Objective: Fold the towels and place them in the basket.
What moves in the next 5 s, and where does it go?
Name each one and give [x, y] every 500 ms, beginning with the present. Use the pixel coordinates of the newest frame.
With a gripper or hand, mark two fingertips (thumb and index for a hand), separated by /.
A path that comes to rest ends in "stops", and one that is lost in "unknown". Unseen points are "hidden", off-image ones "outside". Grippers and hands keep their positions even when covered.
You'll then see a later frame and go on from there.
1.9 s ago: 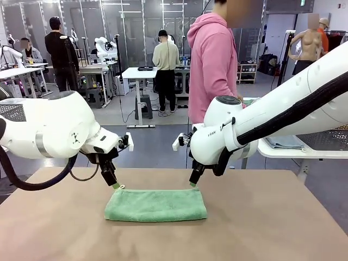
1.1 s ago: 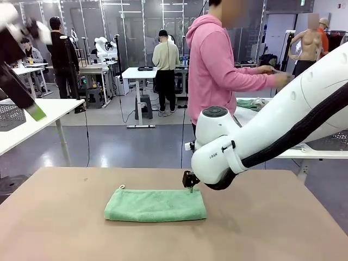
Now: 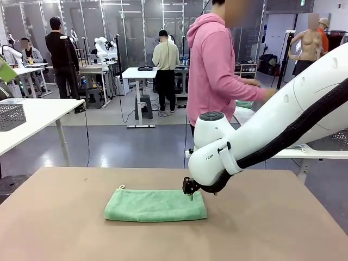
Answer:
green towel with loop: [156, 206] [156, 206] [156, 206] [158, 206] [159, 206] [170, 206] [166, 205] [156, 205] [152, 206] stops
hand on the left: [277, 91]/[279, 96] [265, 105]/[267, 110] [254, 114]/[255, 120] outside outside outside outside outside outside outside [229, 150]/[225, 152]
hand on the right: [258, 82]/[260, 86] [248, 92]/[250, 95] [241, 98]/[244, 101] outside [256, 96]/[259, 99] [262, 99]/[265, 102] outside outside outside outside outside
robot's right gripper: [214, 195]/[192, 198] [214, 201]/[191, 202] [203, 204]/[198, 204] [199, 202]/[198, 202] [198, 201]/[196, 201] [209, 200]/[208, 200] [194, 183]/[193, 183] [160, 191]/[159, 191] [145, 192]/[144, 191] [149, 195]/[129, 189] [148, 191]/[127, 185]

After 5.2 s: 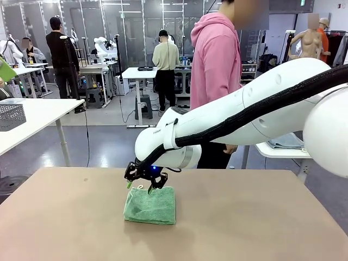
hand on the left: [229, 150]/[225, 152] [217, 152]/[212, 155] [213, 154]/[207, 156] outside outside outside outside outside outside outside outside
robot's right gripper: [148, 191]/[128, 185] [147, 192]/[128, 185] [147, 192]/[128, 185] [146, 189]/[127, 183] [169, 179]/[151, 168] [187, 197]/[173, 184] [182, 206]/[170, 194] [176, 205]/[164, 193] [166, 203]/[160, 198] [164, 203]/[159, 198] [162, 202]/[161, 202]

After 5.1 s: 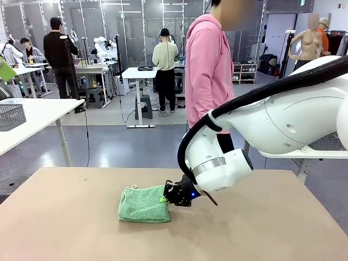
green towel with loop: [144, 204] [145, 204] [179, 205] [235, 208] [282, 210] [284, 213] stops
green towel with loop and white tag: hidden hidden hidden hidden [250, 104] [250, 104] [251, 100] [245, 97] [235, 102] [210, 127] [172, 147]
hand on the left: outside [233, 136]/[228, 140] [231, 139]/[226, 143] [227, 144]/[222, 148] [222, 144]/[217, 148] [220, 134]/[215, 137] [223, 123]/[218, 127] [237, 101]/[233, 106] [238, 92]/[236, 98] [205, 107]/[202, 112] [157, 126]/[157, 131]
hand on the right: outside outside outside outside [235, 96]/[238, 97] [237, 95]/[241, 95] [241, 89]/[245, 88] [242, 81]/[246, 80] [235, 85]/[239, 86] [216, 105]/[220, 110] [195, 127]/[195, 133]
robot's right gripper: [162, 202]/[161, 201] [162, 203]/[161, 202] [188, 200]/[188, 200] [262, 203]/[261, 202] [308, 206]/[295, 202] [312, 206]/[295, 203] [316, 203]/[293, 201] [317, 204]/[294, 201] [319, 197]/[296, 195] [340, 135]/[315, 140] [336, 104]/[316, 112]

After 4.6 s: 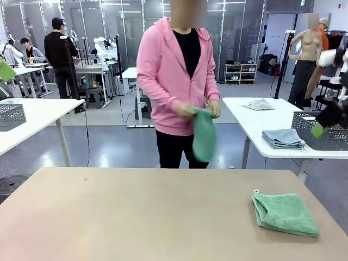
green towel with loop and white tag: [203, 134] [165, 151] [163, 138] [161, 148] [156, 193] [153, 219] stops
hand on the left: [195, 111]/[192, 117] [147, 129]/[148, 134] [134, 109]/[132, 115] [126, 115]/[122, 121] [126, 158]/[122, 164] [135, 179]/[130, 185] [154, 166]/[150, 172] [178, 152]/[175, 159] [209, 143]/[205, 149] [223, 144]/[220, 148] outside
hand on the right: [211, 111]/[214, 117] [191, 131]/[190, 136] [196, 110]/[198, 116] [198, 115]/[201, 121] [197, 158]/[198, 164] [199, 178]/[200, 182] [207, 160]/[210, 165] [212, 145]/[217, 149] [213, 132]/[216, 136] [219, 120]/[222, 123] outside
robot's left gripper: [12, 78]/[2, 63] [12, 78]/[2, 63] [12, 78]/[2, 63] [12, 78]/[2, 63] [12, 78]/[2, 63] [12, 78]/[2, 63] [14, 79]/[8, 62] [18, 100]/[28, 73] [57, 173]/[70, 146] [62, 210]/[75, 181] [62, 210]/[75, 182]
robot's right gripper: [339, 124]/[315, 130] [339, 105]/[319, 113] [341, 107]/[322, 116] [341, 107]/[322, 116] [341, 107]/[322, 116] [341, 107]/[322, 116] [338, 106]/[320, 118] [301, 126]/[296, 154] [251, 185]/[251, 218] [242, 209]/[243, 243] [241, 209]/[242, 242]

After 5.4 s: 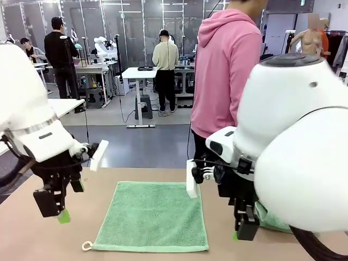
beige towel: hidden hidden [251, 104] [245, 105] [245, 104] [247, 106] [250, 108] [256, 112] [262, 116] stops
hand on the left: outside outside [253, 105]/[256, 109] [254, 97]/[253, 102] [256, 98]/[253, 104] [263, 99]/[260, 105] [267, 101]/[264, 107] [262, 108]/[258, 114] [256, 115]/[252, 121] [252, 116]/[248, 122] [262, 111]/[258, 117]
hand on the right: outside outside [247, 95]/[250, 97] outside [252, 78]/[255, 79] [253, 83]/[256, 85] [253, 86]/[257, 90] outside outside outside [238, 114]/[242, 118]
robot's left gripper: [66, 220]/[80, 191] [79, 238]/[94, 210] [91, 251]/[103, 224] [94, 260]/[105, 233] outside/[103, 236] outside/[103, 239] outside/[104, 240] outside/[106, 239] [101, 256]/[104, 248] [102, 252]/[104, 246] [105, 248]/[105, 248]
robot's right gripper: [234, 208]/[237, 241] [213, 213]/[217, 243] [208, 225]/[212, 254] [205, 234]/outside [203, 239]/outside [205, 240]/outside [203, 238]/outside [200, 245]/[202, 260] [199, 243]/[200, 253] [199, 247]/[199, 248] [200, 247]/[200, 248]

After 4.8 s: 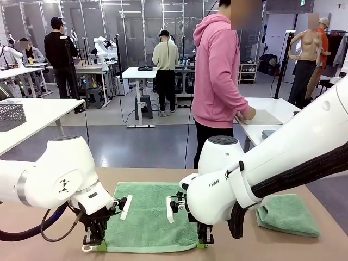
green towel with loop and white tag: [153, 217] [153, 217] [152, 222] [153, 225] [153, 220] [155, 218] [155, 216] stops
beige towel: [259, 117] [260, 116] [263, 115] hidden hidden hidden hidden hidden hidden hidden [243, 111]
hand on the left: [254, 114]/[250, 120] [275, 108]/[271, 114] [284, 111]/[280, 116] [287, 116]/[284, 121] outside outside outside outside outside outside outside
hand on the right: [238, 114]/[242, 118] outside outside outside outside outside [247, 91]/[251, 92] [251, 90]/[256, 91] outside outside outside
robot's left gripper: [104, 249]/[104, 248] [106, 245]/[106, 244] [103, 238]/[104, 237] [102, 232]/[103, 231] [105, 210]/[105, 210] [112, 197]/[112, 197] [116, 199]/[116, 199] [116, 198]/[116, 198] [118, 199]/[118, 198] [115, 201]/[118, 190] [113, 203]/[116, 188]
robot's right gripper: [199, 247]/[200, 248] [199, 242]/[199, 243] [198, 231]/[198, 232] [201, 230]/[201, 231] [199, 210]/[199, 211] [199, 203]/[199, 204] [200, 199]/[200, 200] [197, 196]/[197, 196] [197, 192]/[197, 199] [197, 186]/[196, 195] [199, 183]/[198, 201]

